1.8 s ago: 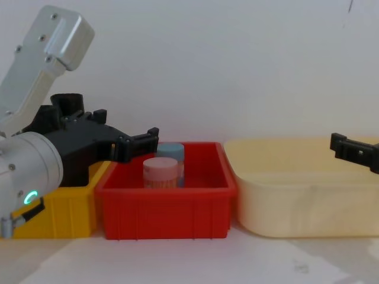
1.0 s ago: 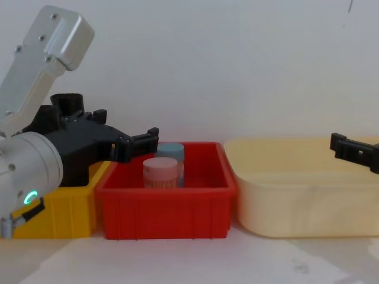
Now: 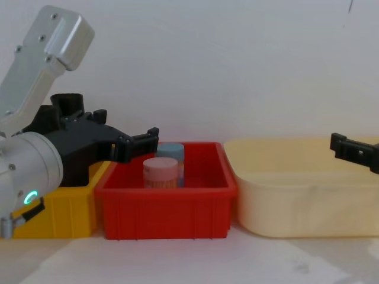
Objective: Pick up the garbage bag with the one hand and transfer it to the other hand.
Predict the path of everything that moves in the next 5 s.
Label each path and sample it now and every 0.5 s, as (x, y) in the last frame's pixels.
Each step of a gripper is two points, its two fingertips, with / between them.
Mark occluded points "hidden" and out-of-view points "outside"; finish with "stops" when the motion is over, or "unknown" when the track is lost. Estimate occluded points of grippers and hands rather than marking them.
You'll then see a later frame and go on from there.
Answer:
left gripper: (155, 140)/(103, 118) (155, 140)/(103, 118) (150, 131)/(97, 110) (133, 115)/(78, 95) (33, 82)/(13, 68) outside outside (35, 117)/(0, 109) (52, 131)/(11, 117) (57, 132)/(18, 118) (56, 131)/(18, 118)
right gripper: (334, 143)/(378, 137) (334, 143)/(378, 137) (327, 139)/(377, 132) (314, 129)/(367, 122) (261, 100)/(306, 95) (203, 89)/(242, 84) (175, 96)/(213, 91) (158, 107)/(195, 102) (156, 116)/(191, 110) (156, 123)/(190, 117) (158, 130)/(191, 123)

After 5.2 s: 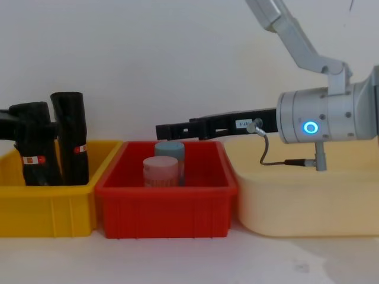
black garbage bag roll: (39, 159) (38, 159) (38, 159) (37, 159) (37, 159) (36, 158) (32, 158) (28, 159) (26, 159) (26, 158) (32, 141)
pink-lidded toothpick jar: (161, 186) (161, 186) (161, 186) (161, 186) (161, 186) (161, 186) (161, 186) (161, 186) (161, 186) (161, 185) (166, 169)
left gripper: (55, 131)/(17, 118) (54, 131)/(17, 118) (54, 131)/(16, 118) (54, 131)/(16, 118) (54, 131)/(16, 118) (54, 130)/(18, 119) (49, 128)/(22, 120) (46, 127)/(24, 120) (44, 127)/(25, 120) (43, 126)/(25, 119) (49, 108)/(31, 102)
right gripper: (159, 133)/(192, 125) (158, 150)/(189, 140) (153, 158)/(184, 146) (148, 166)/(178, 152) (145, 169)/(174, 155) (143, 169)/(169, 157) (145, 168)/(156, 160) (145, 168)/(156, 160) (145, 168)/(156, 160) (145, 167)/(156, 159) (151, 151)/(161, 144)

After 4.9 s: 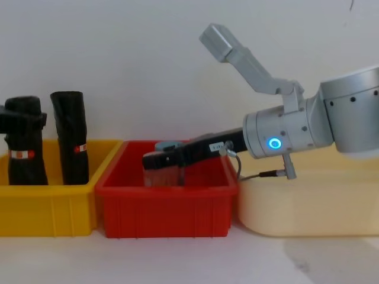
black garbage bag roll: (26, 154) (54, 89) (91, 31) (167, 28) (217, 37) (236, 41) (241, 43) stops
pink-lidded toothpick jar: (161, 181) (188, 122) (224, 71) (305, 70) (349, 138) (317, 173) (305, 179) stops
left gripper: (44, 121)/(25, 115) (68, 54)/(52, 51) (88, 0)/(73, 0) outside (240, 0)/(228, 0) (251, 0)/(239, 0) (257, 2)/(246, 0) stops
right gripper: (145, 163)/(156, 156) (174, 102)/(184, 97) (212, 49)/(222, 45) (293, 47)/(304, 44) (339, 66)/(366, 60) (347, 74)/(378, 68) (317, 63)/(352, 57) (287, 62)/(320, 56) (266, 70)/(299, 63) (249, 77)/(282, 68) (236, 72)/(268, 62)

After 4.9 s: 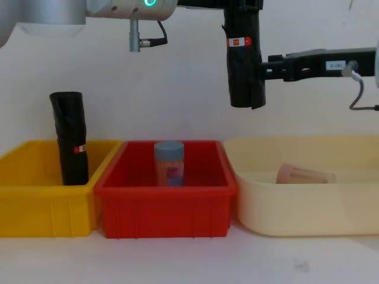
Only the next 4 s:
black garbage bag roll: (244, 44) (244, 44) (242, 44) (241, 44) (239, 44) (240, 44) (265, 42) (319, 34) (357, 164)
pink-lidded toothpick jar: (306, 179) (305, 179) (305, 179) (305, 179) (305, 179) (305, 179) (305, 179) (305, 179) (297, 184)
left gripper: (260, 2)/(249, 0) (260, 2)/(249, 0) (260, 2)/(249, 0) (260, 2)/(249, 0) (260, 2)/(249, 0) (265, 2)/(246, 0) (272, 2)/(241, 0) stops
right gripper: (238, 72)/(271, 63) (228, 70)/(258, 61) (226, 68)/(250, 61) (223, 66)/(242, 60) (221, 64)/(233, 60) (222, 64)/(234, 60) (248, 63)/(260, 59) (300, 56)/(313, 51) (320, 50)/(356, 43)

